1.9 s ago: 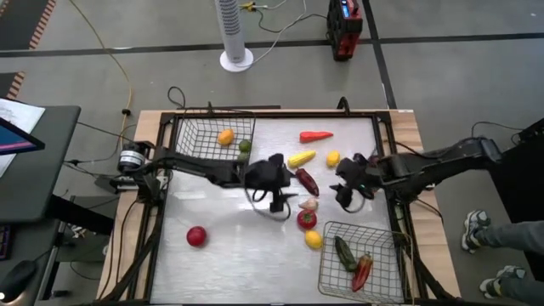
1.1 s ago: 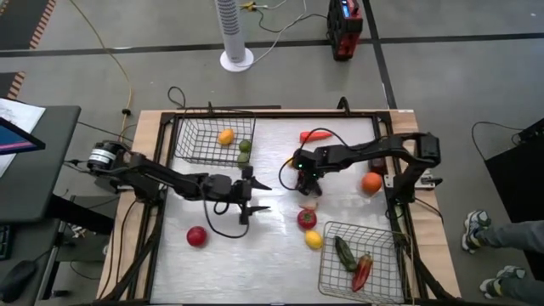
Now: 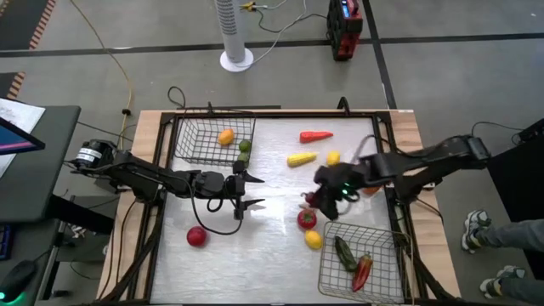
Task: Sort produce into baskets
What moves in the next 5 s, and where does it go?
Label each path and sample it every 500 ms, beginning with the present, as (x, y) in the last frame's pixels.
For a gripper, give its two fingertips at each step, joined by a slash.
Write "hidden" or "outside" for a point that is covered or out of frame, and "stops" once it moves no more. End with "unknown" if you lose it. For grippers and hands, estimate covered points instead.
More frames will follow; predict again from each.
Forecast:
dark red pepper: (321, 202) (334, 224) (346, 246) stops
yellow corn cob: (302, 158) (302, 158) (302, 158) (302, 158) (302, 158) (304, 159) (306, 159) (308, 160) (309, 165) (312, 175) (327, 202)
dark green pepper: (344, 254) (340, 258) (336, 263) stops
robot's left gripper: (264, 182)/(265, 198) (265, 185)/(265, 201) (264, 186)/(264, 202) (264, 189)/(263, 204) (275, 179)/(275, 194) (269, 185)/(268, 201) stops
robot's right gripper: (309, 208)/(311, 199) (335, 233)/(342, 221) (334, 204)/(345, 192) (312, 207)/(318, 192) (296, 175)/(301, 161) (289, 166)/(292, 151) (294, 166)/(296, 152) (298, 167)/(299, 158) (297, 169)/(299, 161) (300, 179)/(301, 170) (316, 205)/(319, 196)

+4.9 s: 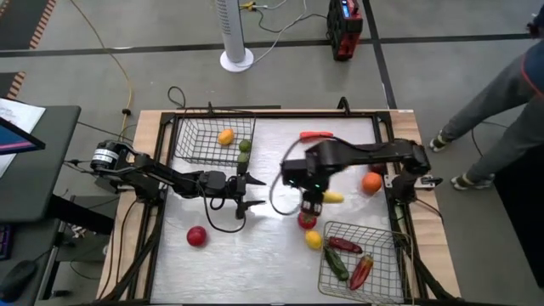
yellow corn cob: (326, 197) (330, 223) (334, 248) (335, 259) stops
yellow lemon: hidden hidden (333, 158) hidden hidden hidden hidden hidden hidden hidden (307, 190)
robot's left gripper: (266, 185)/(266, 200) (266, 185)/(266, 200) (264, 186)/(264, 202) (261, 197)/(258, 213) (258, 186)/(258, 202) stops
robot's right gripper: (312, 199)/(315, 191) (341, 234)/(345, 225) (340, 235)/(350, 220) (327, 184)/(338, 171) (325, 161)/(338, 154) (325, 156)/(339, 151) (325, 162)/(339, 158) (323, 169)/(338, 162) (324, 170)/(336, 164) (309, 195)/(317, 186) (305, 202)/(312, 190)

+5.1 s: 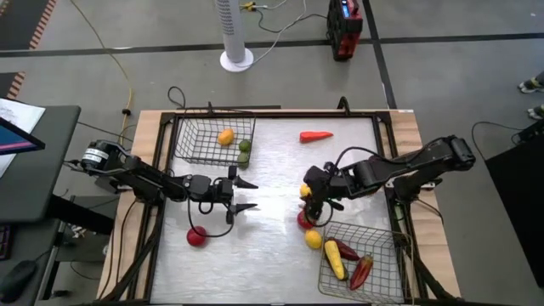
yellow corn cob: (335, 259) (335, 259) (335, 259) (335, 259) (335, 259) (335, 259) (333, 263) (330, 266) stops
yellow lemon: (307, 190) (263, 167) (235, 149) (224, 152) (217, 151) stops
robot's left gripper: (258, 188)/(258, 203) (243, 170)/(246, 186) (230, 158)/(235, 173) (231, 160)/(236, 175) (231, 159)/(236, 174) (231, 159)/(236, 174) (233, 165)/(237, 180) stops
robot's right gripper: (300, 198)/(307, 185) (255, 172)/(260, 159) (228, 154)/(234, 141) (245, 140)/(253, 124) (290, 144)/(299, 131) (292, 178)/(298, 162) (309, 201)/(308, 183) (322, 206)/(320, 189) (321, 208)/(319, 188) (308, 210)/(305, 190) (304, 201)/(304, 181)

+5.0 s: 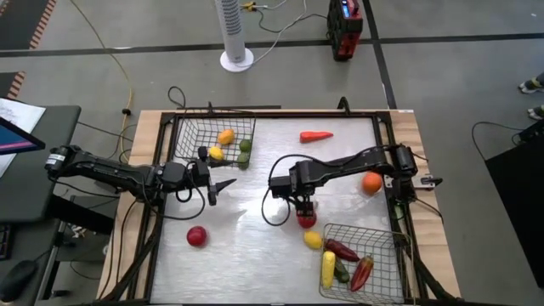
garlic bulb: (309, 205) (309, 205) (309, 205) hidden hidden hidden hidden hidden hidden hidden (338, 282)
robot's left gripper: (233, 163)/(237, 178) (233, 163)/(237, 178) (233, 164)/(236, 179) (233, 163)/(236, 179) (233, 163)/(237, 179) (233, 163)/(237, 178) (232, 163)/(236, 178) (232, 163)/(236, 178) (232, 163)/(236, 178) (237, 174)/(238, 189) (238, 199)/(235, 214)
robot's right gripper: (304, 201)/(304, 181) (307, 210)/(307, 191) (310, 209)/(310, 191) (313, 213)/(313, 195) (310, 210)/(311, 196) (305, 204)/(305, 193) (307, 202)/(308, 192) (321, 211)/(323, 200) (340, 239)/(345, 227) (344, 250)/(355, 235) (318, 223)/(327, 206)

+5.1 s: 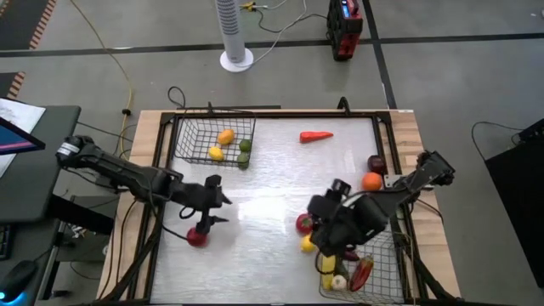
red apple: (196, 236) (196, 236) (196, 236) (196, 236) (196, 236) (196, 236) (196, 236) (196, 235) hidden (224, 163) (227, 151)
robot's left gripper: (233, 203)/(230, 219) (209, 221)/(209, 238) (219, 214)/(220, 233) (224, 208)/(224, 227) (210, 219)/(210, 239) (203, 220)/(204, 241) (200, 223)/(201, 246) (200, 224)/(200, 241) (216, 189)/(218, 206) (223, 155)/(228, 171) (218, 132)/(226, 147)
robot's right gripper: (310, 215)/(318, 198) (294, 179)/(300, 163) (291, 173)/(296, 157) (286, 169)/(291, 153) (288, 170)/(292, 154) (292, 174)/(297, 158) (290, 177)/(294, 161) (289, 176)/(293, 160) (289, 178)/(293, 163) stops

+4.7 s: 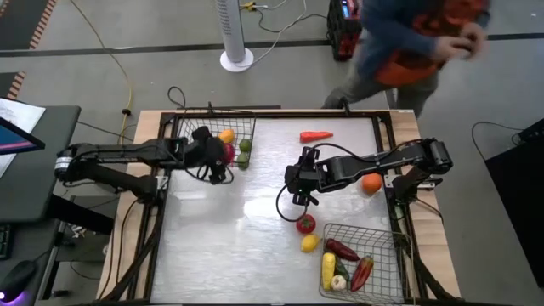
red tomato with green stem: (306, 224) (306, 224) (306, 224) (306, 224) (306, 224) hidden hidden hidden hidden hidden (246, 152)
robot's left gripper: (223, 145)/(229, 161) (217, 130)/(227, 147) (238, 143)/(243, 164) (262, 187)/(261, 206) (277, 210)/(274, 229) (268, 209)/(268, 228) (267, 206)/(267, 225) (266, 206)/(266, 225) (254, 193)/(256, 213) (240, 183)/(245, 202) (233, 174)/(240, 192)
robot's right gripper: (291, 180)/(295, 165) (291, 181)/(295, 165) (298, 190)/(300, 174) (305, 207)/(307, 192) (299, 236)/(299, 215) (300, 233)/(300, 210) (309, 223)/(308, 201) (311, 219)/(310, 199) (306, 215)/(305, 197) (266, 187)/(267, 168) (246, 162)/(248, 143)

